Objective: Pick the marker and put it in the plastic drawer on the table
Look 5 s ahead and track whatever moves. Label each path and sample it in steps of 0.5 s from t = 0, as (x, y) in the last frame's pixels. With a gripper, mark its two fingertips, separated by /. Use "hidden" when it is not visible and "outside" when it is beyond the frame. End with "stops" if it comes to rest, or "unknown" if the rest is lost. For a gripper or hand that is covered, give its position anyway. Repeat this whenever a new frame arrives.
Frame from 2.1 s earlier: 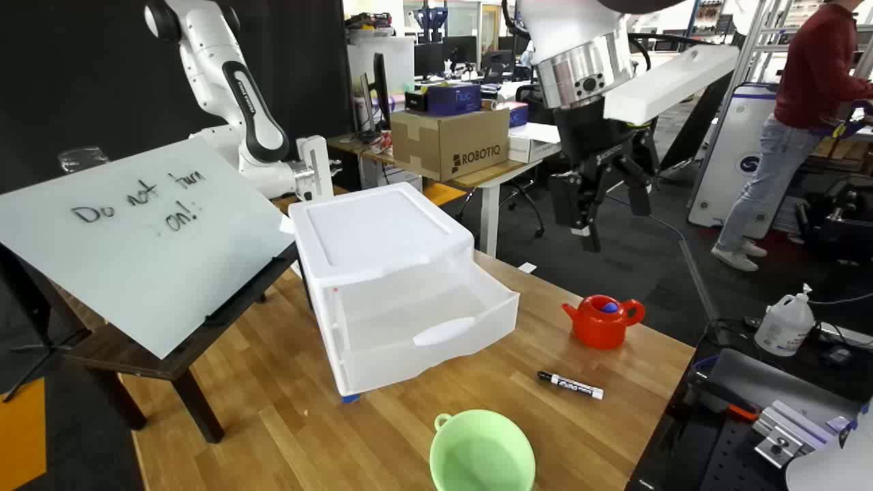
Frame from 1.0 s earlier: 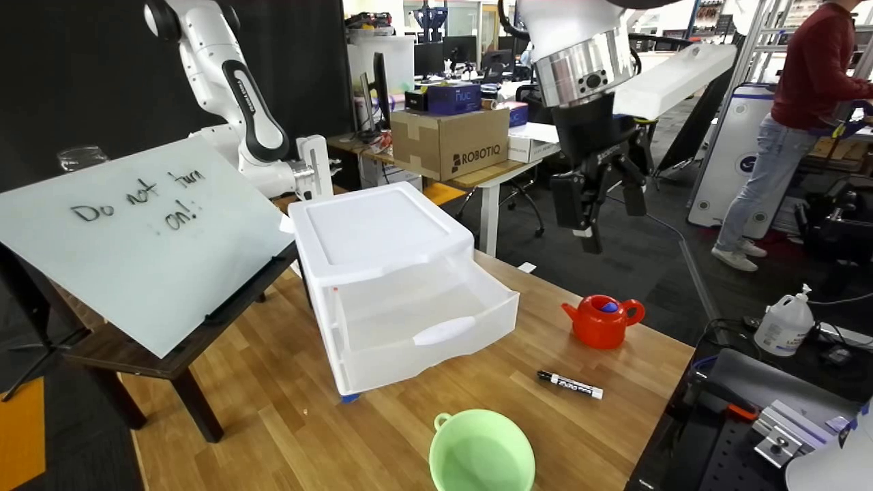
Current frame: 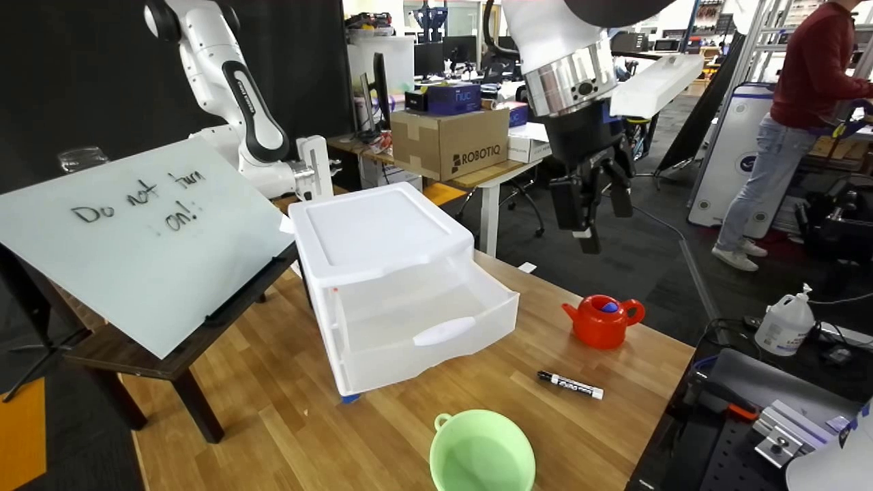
gripper: (620, 215)/(592, 249) (615, 228)/(606, 261) (635, 260)/(627, 288) (633, 257)/(625, 286) (602, 256)/(608, 289) (604, 256)/(611, 288) (555, 236)/(564, 266) (540, 233)/(552, 263) (549, 240)/(560, 269) (565, 267)/(574, 295) (566, 280)/(575, 307)

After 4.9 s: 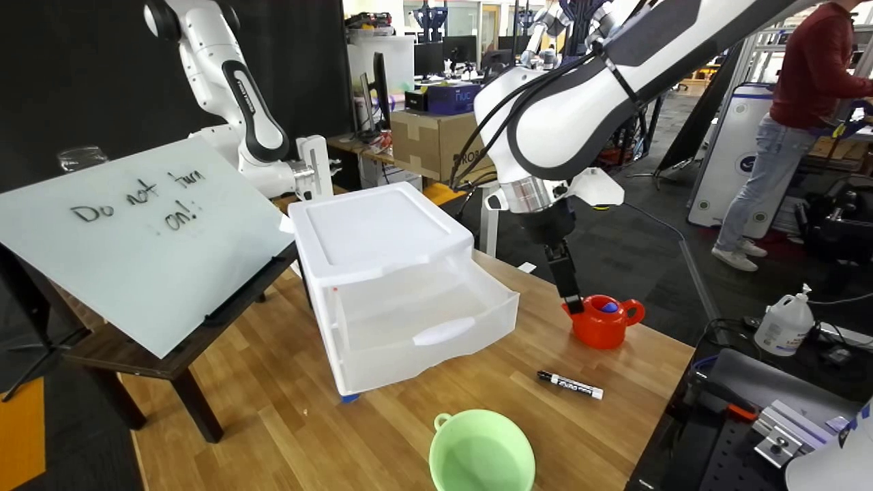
gripper: (568, 281)/(577, 309) (566, 280)/(574, 307) (565, 279)/(573, 307) (565, 286)/(570, 313) (580, 328)/(583, 354) (579, 339)/(583, 365) (579, 339)/(583, 365) (586, 351)/(591, 377) (579, 366)/(584, 391) (574, 370)/(578, 395) (576, 373)/(579, 389)

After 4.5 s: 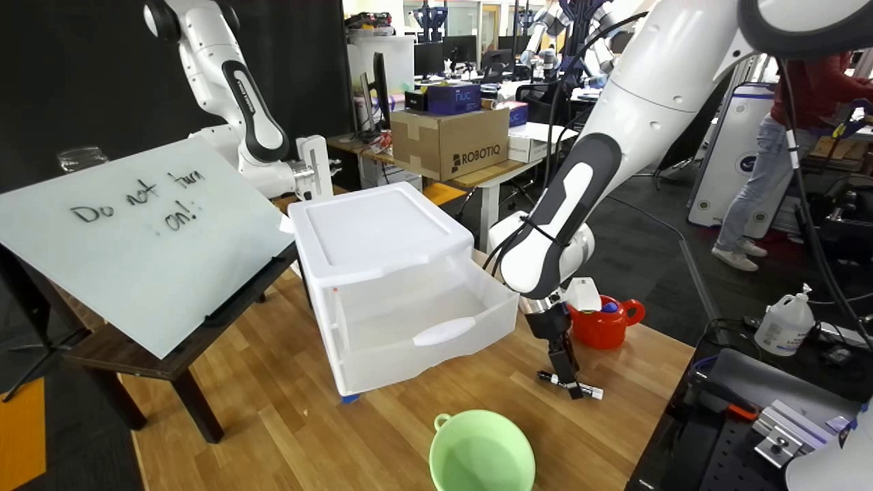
black and white marker: (570, 385) (570, 385) (570, 385) (573, 384) (579, 389) (602, 398) (598, 393) (579, 382) (565, 373) (555, 367) (549, 359)
gripper: (574, 370)/(578, 394) (576, 374)/(579, 389) (577, 375)/(579, 388) (584, 381)/(585, 385) (587, 384)/(588, 389) (611, 400)/(613, 406) (618, 388)/(620, 395) (589, 379)/(591, 386) (573, 375)/(572, 384) (566, 371)/(564, 380) (557, 359)/(554, 367)

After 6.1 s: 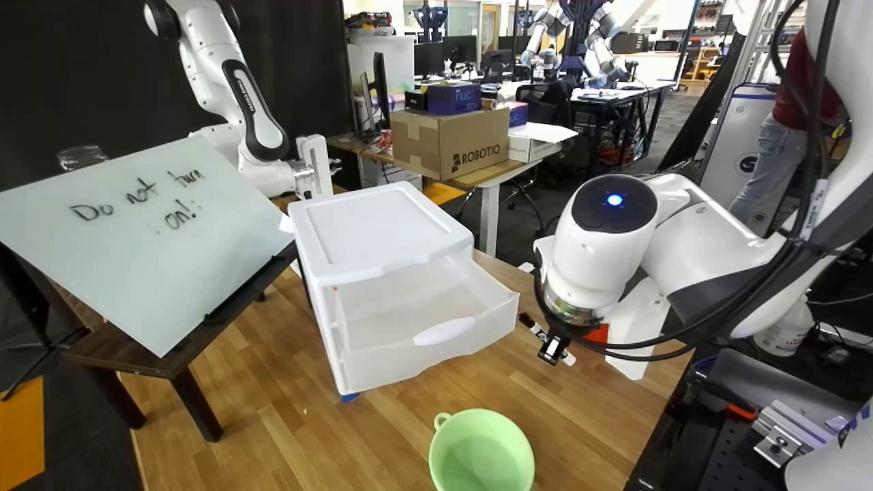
black and white marker: (547, 340) (546, 337) (537, 289) (534, 281) (530, 272) (527, 265) (527, 266) (527, 267) (523, 265) (497, 250) hidden
gripper: (557, 344)/(552, 352) (555, 342)/(551, 351) (545, 294)/(539, 302) (542, 273)/(536, 282) (535, 264)/(529, 275) (532, 264)/(528, 276) (533, 261)/(532, 273) (533, 260)/(532, 272) (533, 260)/(532, 272) (510, 241)/(510, 254) (462, 256)/(464, 269)

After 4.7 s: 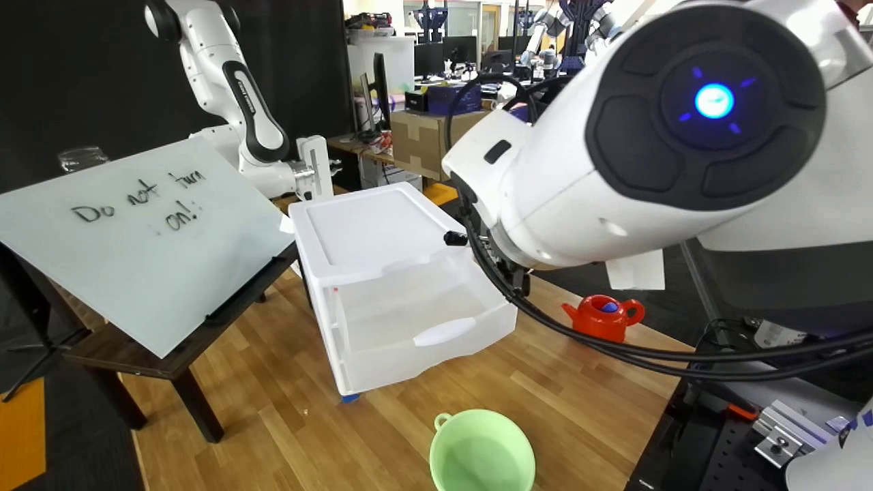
black and white marker: (488, 245) hidden hidden hidden (402, 312) (403, 323) (401, 335) (391, 353) hidden hidden (359, 383)
gripper: (496, 238)/(496, 251) (445, 270)/(448, 283) (415, 283)/(419, 295) (413, 278)/(417, 290) (419, 277)/(425, 292) (413, 259)/(429, 305) (409, 246)/(429, 304) (389, 236)/(404, 269) (417, 330)/(418, 331) (438, 341)/(451, 378) (437, 339)/(451, 381)

